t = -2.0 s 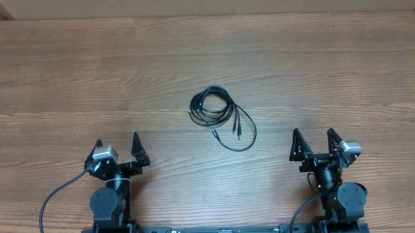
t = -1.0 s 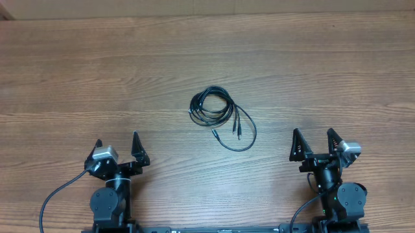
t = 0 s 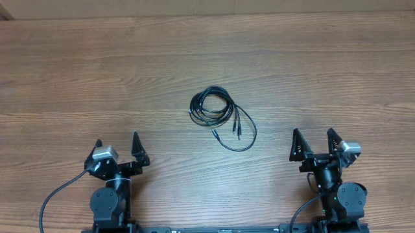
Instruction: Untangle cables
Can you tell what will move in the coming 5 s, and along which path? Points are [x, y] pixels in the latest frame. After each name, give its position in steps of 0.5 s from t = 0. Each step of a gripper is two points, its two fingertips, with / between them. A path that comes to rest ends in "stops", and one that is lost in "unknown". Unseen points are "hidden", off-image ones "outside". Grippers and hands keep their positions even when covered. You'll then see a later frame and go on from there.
robot's left gripper: [102, 141]/[135, 133] [102, 141]/[135, 133] [105, 139]/[139, 135] [91, 129]/[132, 127] [123, 85]/[161, 101] [157, 94]/[181, 102] [188, 68]/[221, 69] [188, 95]/[208, 92] [198, 120]/[209, 115] [207, 114]/[207, 114] [214, 94]/[214, 94]
robot's right gripper: [297, 130]/[328, 130] [297, 130]/[328, 130] [285, 137]/[314, 132] [292, 139]/[323, 133] [290, 125]/[323, 120] [283, 120]/[313, 118] [284, 115]/[315, 119] [283, 112]/[313, 118] [281, 114]/[311, 121] [280, 114]/[310, 121] [277, 105]/[306, 113]

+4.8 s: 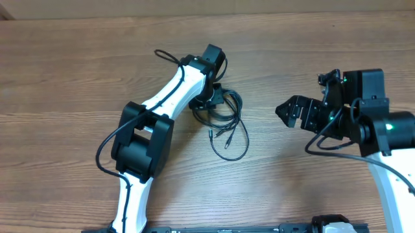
long black coiled cable: [220, 110] [214, 101] [231, 109] [226, 108] [236, 114] [244, 123] [243, 126] [251, 134] [252, 139] [252, 135] [252, 131]
short black USB cable: [226, 126] [223, 116] [239, 124] [235, 121] [240, 128] [242, 136] [243, 132] [251, 135] [251, 136] [250, 134] [249, 133]
robot's left gripper: [210, 107]/[210, 107] [220, 93]/[220, 93] [230, 96]/[230, 96] [235, 93]/[236, 93] [228, 93]/[228, 93] [195, 91]/[212, 89] [201, 98]/[226, 97] [228, 103]/[246, 103] [231, 109]/[244, 110] [210, 111]/[223, 112] [237, 123]/[248, 122]
robot's right gripper: [278, 111]/[308, 119] [271, 96]/[298, 102] [259, 101]/[280, 102] [243, 97]/[260, 94] [250, 97]/[250, 97] [259, 115]/[259, 115] [255, 103]/[255, 103] [257, 98]/[257, 98] stops

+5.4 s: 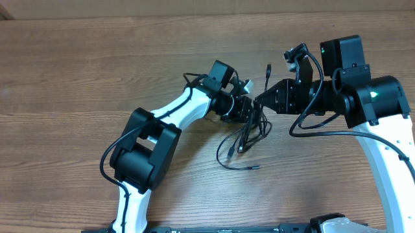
long black coiled cable: [252, 127] [244, 120] [222, 111] [214, 112] [209, 112] [208, 113] [207, 113] [203, 116] [203, 118] [200, 116] [204, 114]
short black USB cable: [248, 131] [243, 124] [227, 114] [228, 115] [226, 115] [225, 115] [224, 115] [222, 116] [221, 117] [219, 113] [222, 112]
robot's left gripper: [258, 120]/[258, 120] [232, 108]/[232, 108] [215, 103]/[215, 103] [211, 97]/[211, 97] [213, 96]/[213, 96] [213, 96]/[213, 96] [213, 96]/[213, 96] [212, 97]/[213, 97] [213, 97]/[213, 97] [217, 94]/[217, 94] [210, 96]/[210, 96]
robot's right gripper: [261, 99]/[261, 99] [278, 99]/[292, 103] [260, 86]/[281, 87] [252, 92]/[266, 94] [232, 96]/[245, 108] [220, 87]/[233, 103] [216, 90]/[229, 105] [219, 97]/[227, 104] [222, 105]/[230, 108] [220, 95]/[221, 95] [265, 82]/[265, 82]

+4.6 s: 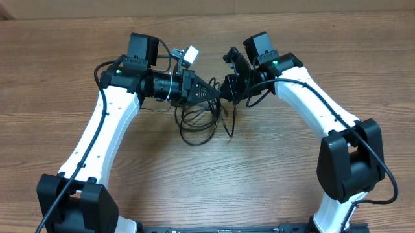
long black coiled cable: [200, 115] [204, 114] [208, 115] stops
short black USB cable: [219, 112] [222, 111] [226, 110] [229, 107] stops
robot's left gripper: [218, 94]/[218, 94] [207, 96]/[207, 96] [212, 86]/[224, 90] [204, 100]/[218, 103] [214, 80]/[229, 84] [225, 88]/[238, 91] [202, 80]/[219, 79] [170, 86]/[187, 82] stops
robot's right gripper: [220, 94]/[220, 94] [273, 82]/[273, 82] [268, 83]/[282, 88] [277, 88]/[297, 98] [279, 88]/[301, 99] [279, 87]/[301, 99] [260, 97]/[283, 104] [225, 110]/[241, 110] [223, 106]/[236, 107] [224, 101]/[234, 102] [224, 100]/[234, 101]

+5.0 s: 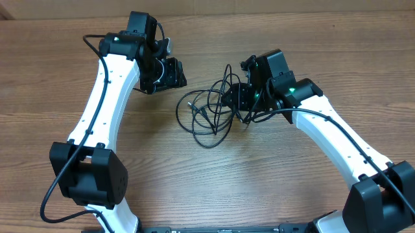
long black coiled cable: [209, 112] [209, 111] [209, 111] [209, 112] [213, 116] [226, 131] [240, 150] [238, 151] [232, 146] [220, 132] [209, 117]
short black USB cable: [229, 106] [229, 105] [230, 104] [236, 100] [269, 84] [301, 90] [319, 107] [310, 101] [317, 101] [337, 111] [357, 120]
robot's left gripper: [170, 87]/[186, 83] [169, 88]/[186, 84] [171, 89]/[187, 85] [208, 86]/[222, 88] [215, 85]/[231, 89] [222, 90]/[242, 98] [223, 97]/[243, 105] [235, 127]/[247, 130] [233, 101]/[233, 101] [186, 69]/[186, 69] [181, 72]/[181, 72]
robot's right gripper: [224, 99]/[234, 100] [223, 103]/[230, 105] [231, 104]/[231, 104] [254, 77]/[254, 77] [288, 40]/[288, 40] [383, 58]/[383, 58] [348, 51]/[348, 51] [334, 47]/[334, 47] [337, 50]/[337, 50] outside outside

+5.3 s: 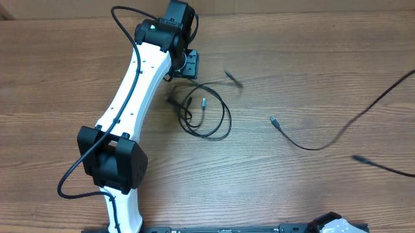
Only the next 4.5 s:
long black coiled cable: [202, 109] [193, 106] stops
short black USB cable: [370, 126] [346, 128] [335, 124] [334, 125] [334, 125] [334, 125] [334, 125] [326, 129] [299, 142] [275, 144]
robot's left gripper: [171, 71]/[192, 73] [177, 68]/[198, 69] [160, 60]/[190, 62] [242, 74]/[260, 83] [320, 105]/[327, 112] [331, 112]/[330, 122] [347, 116]/[352, 127] [351, 116]/[352, 116] [320, 127]/[320, 127] [259, 125]/[259, 125]
robot's right gripper: outside [385, 71]/[385, 71] [356, 59]/[356, 59] [357, 60]/[357, 60] [357, 60]/[357, 60] [357, 60]/[357, 60] [357, 60]/[357, 60] [357, 60]/[357, 60] [339, 57]/[373, 64] [339, 54]/[377, 64]

